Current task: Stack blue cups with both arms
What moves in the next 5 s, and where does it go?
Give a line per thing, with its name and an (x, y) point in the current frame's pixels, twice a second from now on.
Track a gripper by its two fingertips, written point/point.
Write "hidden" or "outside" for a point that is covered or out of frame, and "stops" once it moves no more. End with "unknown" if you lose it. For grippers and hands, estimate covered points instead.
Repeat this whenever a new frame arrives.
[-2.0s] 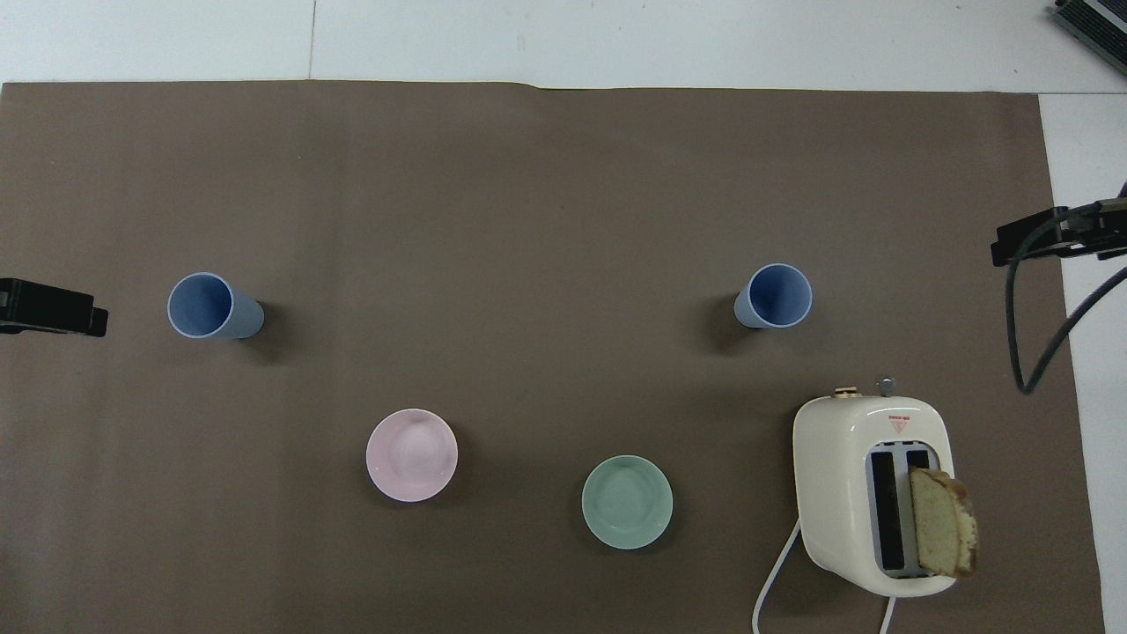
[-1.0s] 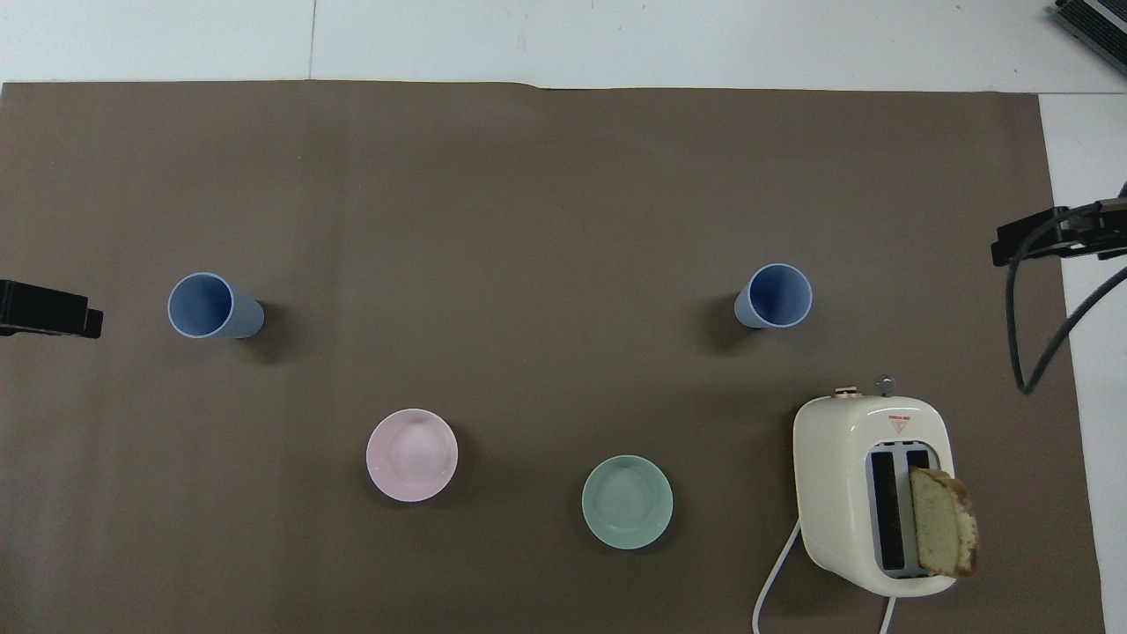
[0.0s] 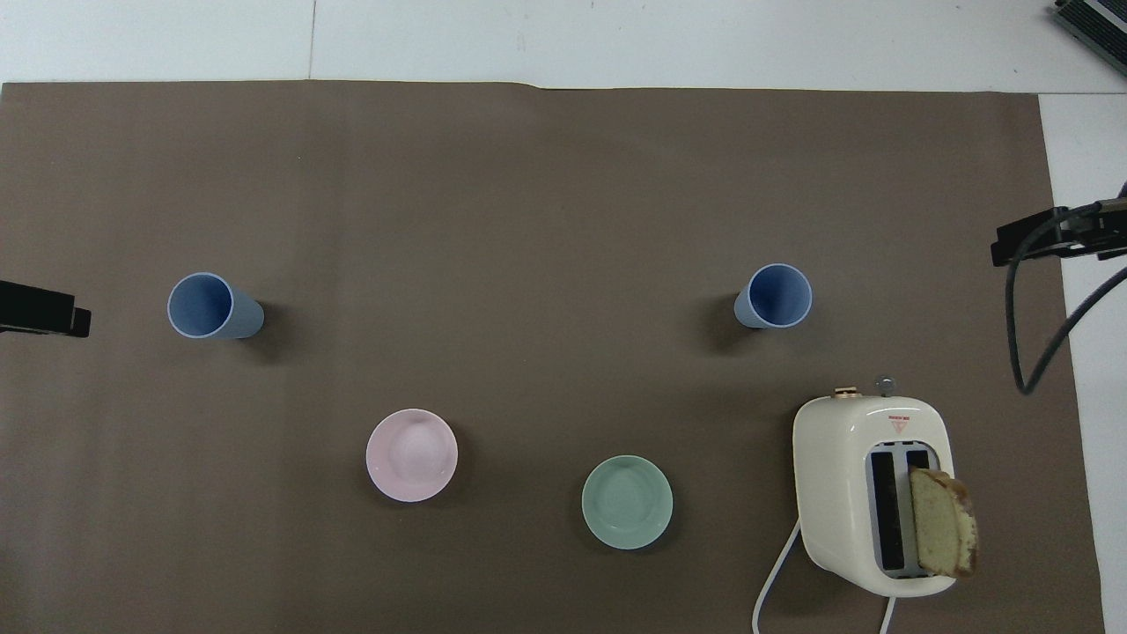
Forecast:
blue cup: (215, 308) (215, 308) (215, 308) (215, 308) (215, 308) (215, 308) (215, 308) (215, 308) (212, 303) (212, 278) (297, 264)
robot's left gripper: (69, 323)/outside (76, 324)/outside (96, 305)/outside (130, 280)/(39, 286) (91, 263)/(5, 274) (137, 275)/(62, 285) (175, 302)/(106, 313) (187, 307)/(135, 315) (171, 304)/(168, 305) (179, 264)/(176, 264) (344, 273)/(340, 274)

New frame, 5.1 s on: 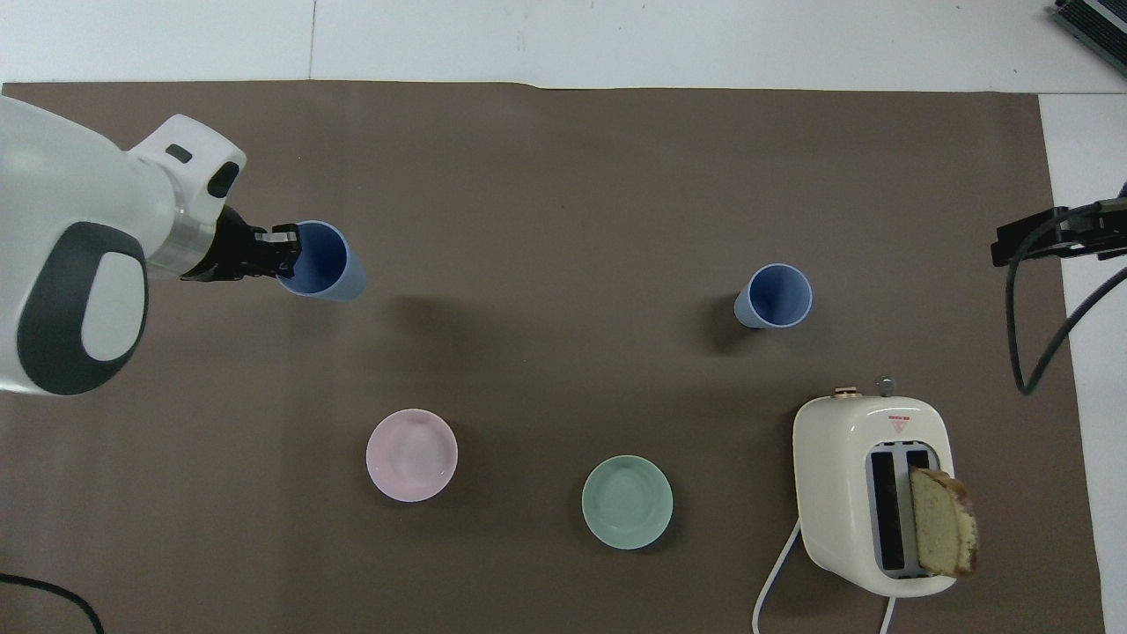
blue cup: (321, 261) (466, 285) (502, 290) stops
robot's left gripper: (390, 282)/(386, 283) (446, 289)/(442, 290) (476, 297)/(473, 298) (480, 302)/(476, 303) (487, 280)/(441, 295) (388, 253)/(314, 269) (270, 271)/(184, 277) (194, 302)/(98, 300) (138, 315)/(32, 314) (114, 312)/(3, 313) (113, 314)/(1, 314)
robot's right gripper: (1099, 248)/(1001, 254) (1099, 248)/(1001, 254) (1099, 248)/(1001, 254) (1099, 248)/(1001, 254) (1099, 248)/(1001, 254) (1080, 256)/(985, 262) (969, 284)/(890, 289) (876, 299)/(808, 304) (841, 299)/(779, 302) (824, 301)/(781, 304) (794, 297)/(791, 298)

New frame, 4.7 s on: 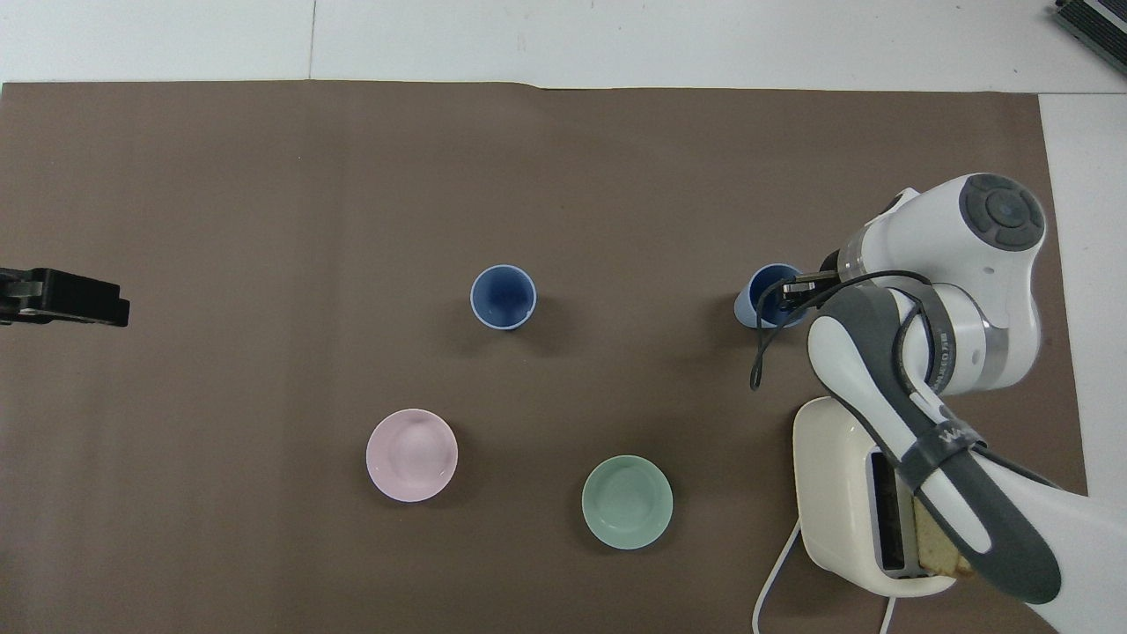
blue cup: (771, 298) (772, 280) (693, 258) (610, 244) (524, 266) (497, 280) (495, 284) (495, 286) (496, 291) stops
robot's left gripper: (114, 313)/(3, 313) (112, 315)/(1, 316) (108, 318)/outside (102, 319)/outside (71, 318)/outside (77, 319)/outside (87, 318)/outside (90, 322)/outside (76, 322)/outside stops
robot's right gripper: (805, 303)/(783, 304) (796, 281)/(794, 281) (715, 267)/(713, 267) (645, 254)/(642, 254) (557, 281)/(554, 281) (529, 292)/(527, 292) (530, 293)/(527, 293) (529, 297)/(526, 296) (531, 304)/(529, 303) (534, 310)/(531, 309) (560, 312)/(508, 303)

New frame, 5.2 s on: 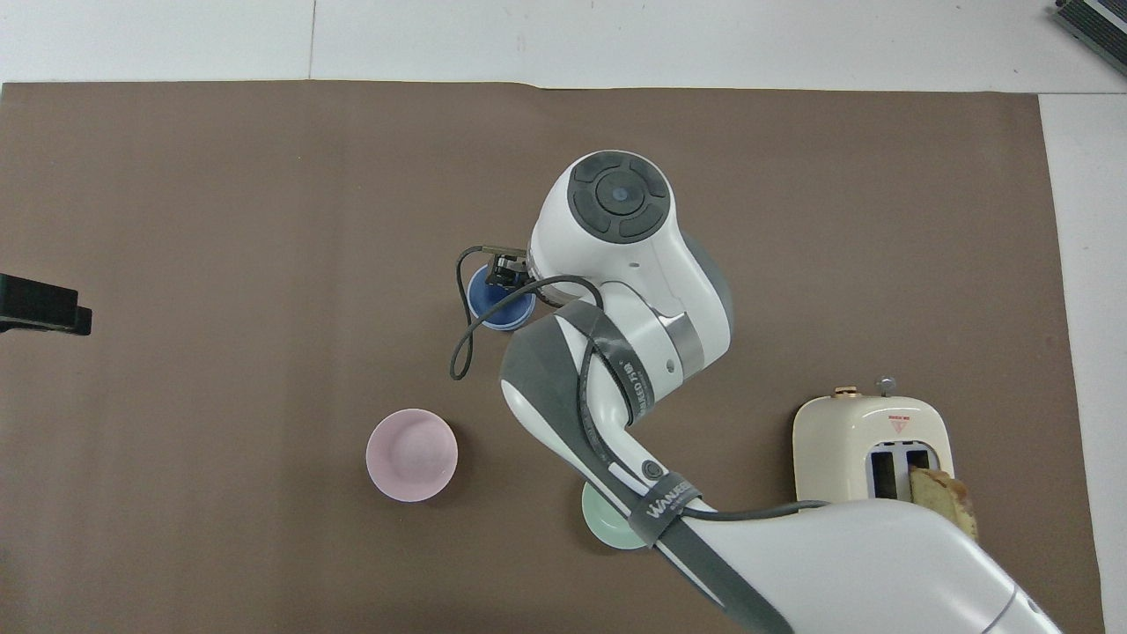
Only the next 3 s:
robot's right gripper: (582, 303)/(513, 289) (706, 243)/(633, 227) (864, 214)/(779, 207) (993, 209)/(899, 212) (1057, 223)/(961, 226) (1091, 231)/(993, 234) (1085, 231)/(987, 234)

